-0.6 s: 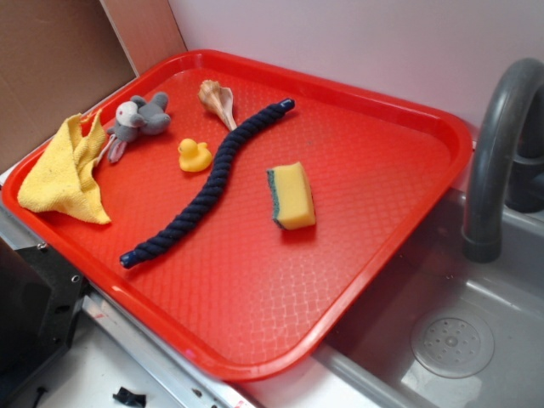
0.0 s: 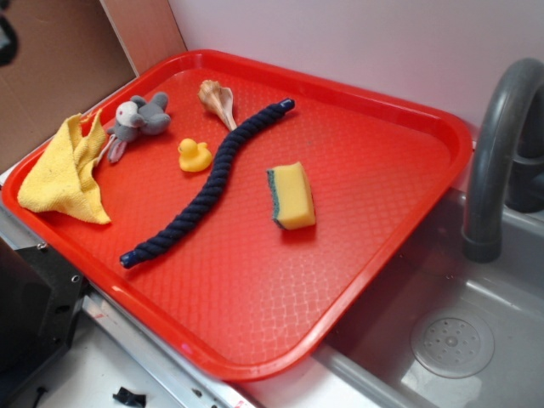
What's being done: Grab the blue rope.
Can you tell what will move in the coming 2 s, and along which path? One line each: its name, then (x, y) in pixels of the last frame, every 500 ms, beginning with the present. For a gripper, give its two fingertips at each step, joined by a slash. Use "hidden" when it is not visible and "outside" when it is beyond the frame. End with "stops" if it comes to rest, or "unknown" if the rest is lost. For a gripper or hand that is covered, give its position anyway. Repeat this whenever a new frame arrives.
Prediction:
robot's right gripper: outside/(6, 42) (64, 89)/(122, 106) (160, 179)/(209, 197) (192, 206)/(237, 227) (211, 227)/(236, 239)

